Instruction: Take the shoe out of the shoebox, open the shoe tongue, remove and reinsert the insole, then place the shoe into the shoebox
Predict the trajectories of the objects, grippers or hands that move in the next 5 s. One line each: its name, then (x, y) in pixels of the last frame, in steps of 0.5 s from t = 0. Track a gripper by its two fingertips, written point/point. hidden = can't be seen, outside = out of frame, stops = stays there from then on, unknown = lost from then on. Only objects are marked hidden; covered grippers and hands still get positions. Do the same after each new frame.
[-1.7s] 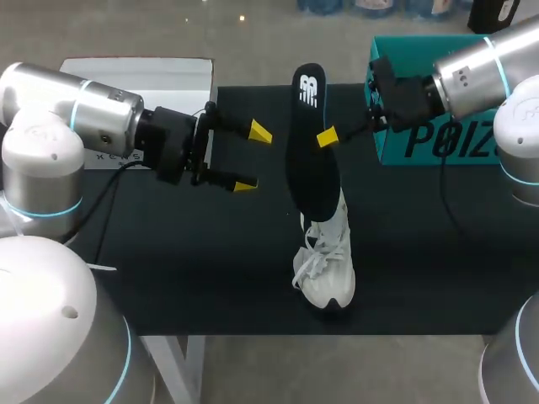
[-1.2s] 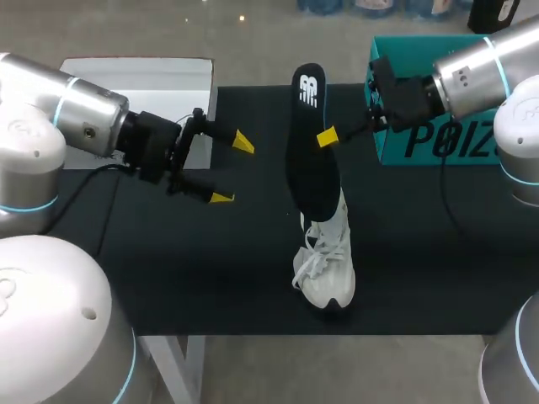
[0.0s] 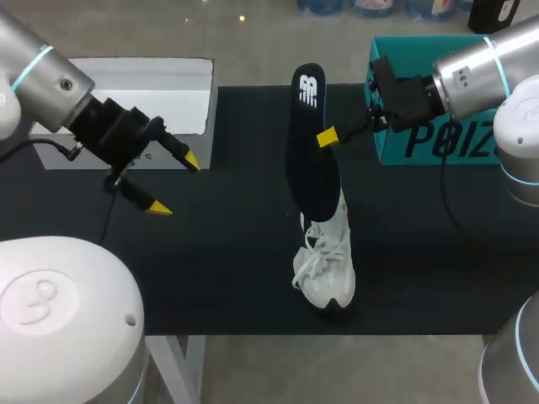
black insole: (312, 146) (312, 146) (312, 146) (315, 140) (319, 142) (324, 145) (328, 148) (331, 169) (331, 192) (326, 207) (326, 207)
left gripper: (199, 168)/(172, 212) (202, 162)/(178, 204) (199, 160)/(190, 198) stops
right gripper: (319, 141)/(321, 144) (319, 141)/(321, 144) (319, 141)/(321, 144) (322, 136)/(324, 139) (326, 138)/(328, 141) (331, 142)/(332, 145) (335, 146)/(336, 148) (337, 167)/(338, 170) (336, 193)/(337, 195) (326, 196)/(331, 202) (324, 183)/(330, 190)

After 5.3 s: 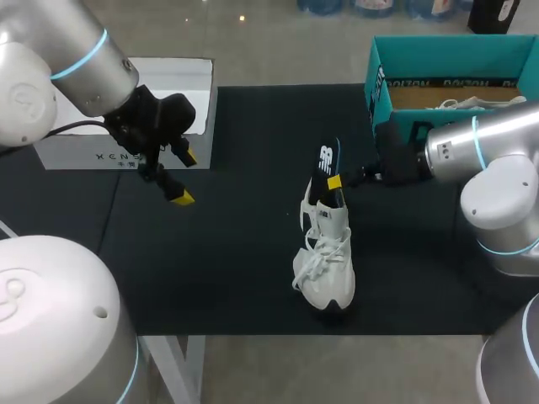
black insole: (326, 207) (325, 222) (325, 230) (325, 231) (325, 233) (325, 239) (324, 248) stops
right gripper: (328, 183)/(329, 187) (327, 201)/(329, 204) (325, 203)/(328, 208) (322, 192)/(330, 203) (326, 193)/(330, 200) (330, 202)/(331, 205) (331, 211)/(334, 215) (325, 202)/(338, 211) (318, 191)/(345, 201) (315, 183)/(351, 191) (324, 188)/(344, 189)

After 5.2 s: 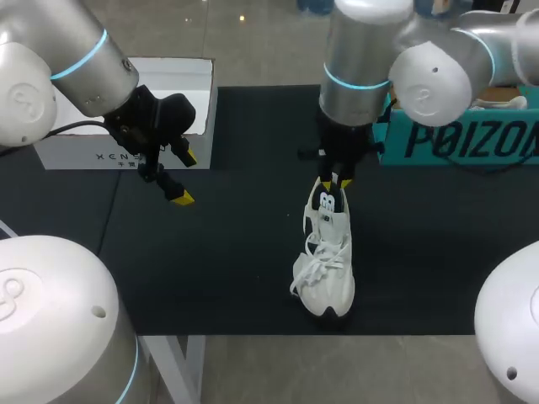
right gripper: (328, 189)/(342, 188) (328, 199)/(333, 199) (327, 221)/(331, 221) (327, 224)/(331, 224) (327, 227)/(332, 227) (328, 227)/(332, 227) (328, 215)/(337, 215) (322, 218)/(344, 217) (315, 221)/(352, 219) (308, 207)/(356, 204) (313, 187)/(367, 183)

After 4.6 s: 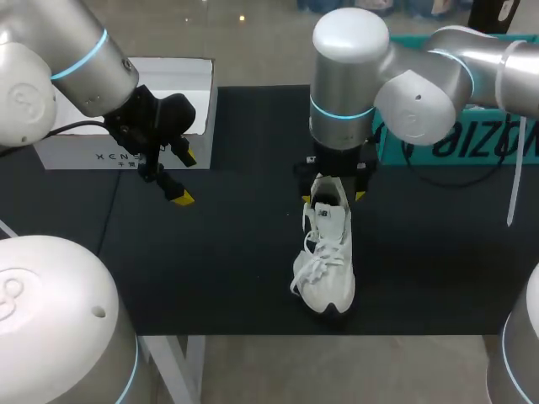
right gripper: (307, 203)/(357, 200) (314, 197)/(366, 193) (318, 234)/(357, 230) (330, 227)/(341, 226) (322, 220)/(342, 218) (322, 222)/(344, 220) (329, 217)/(334, 216) (318, 198)/(326, 193) (313, 184)/(331, 168) (312, 172)/(322, 148) (321, 171)/(321, 149)

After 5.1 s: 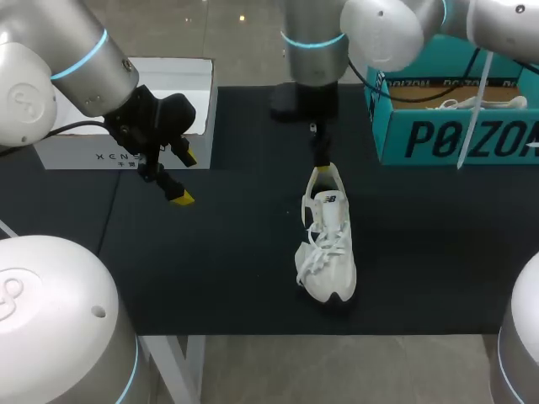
white sneaker: (326, 237) (326, 237) (326, 237) (326, 237) (326, 237) (328, 235) (330, 203) (340, 151) (362, 108) (379, 104) (403, 80)
black insole: (326, 241) (326, 241) (326, 241) (326, 241) (326, 241) (328, 239) (330, 208) (331, 185) hidden hidden hidden
right gripper: (323, 172)/(321, 151) (324, 185)/(323, 165) (326, 185)/(325, 165) (327, 185)/(326, 167) (326, 184)/(326, 171) (327, 177)/(327, 172) (333, 142)/(334, 138) (359, 90)/(363, 85) (402, 48)/(411, 41) (422, 47)/(431, 39) (456, 31)/(465, 26)

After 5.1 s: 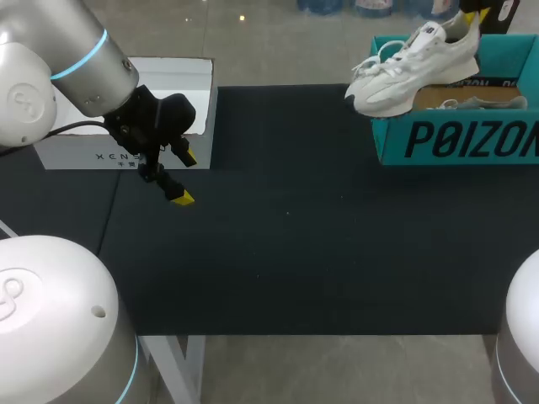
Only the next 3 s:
white sneaker: (413, 69) (450, 53) (469, 50) (470, 51) (472, 53) (473, 60) (471, 64)
right gripper: (471, 24)/(480, 19) (510, 19)/(517, 16) (530, 21)/(536, 18) (529, 25)/(535, 22) (529, 30)/(535, 27) (529, 39)/(535, 38) (528, 43)/(534, 44)

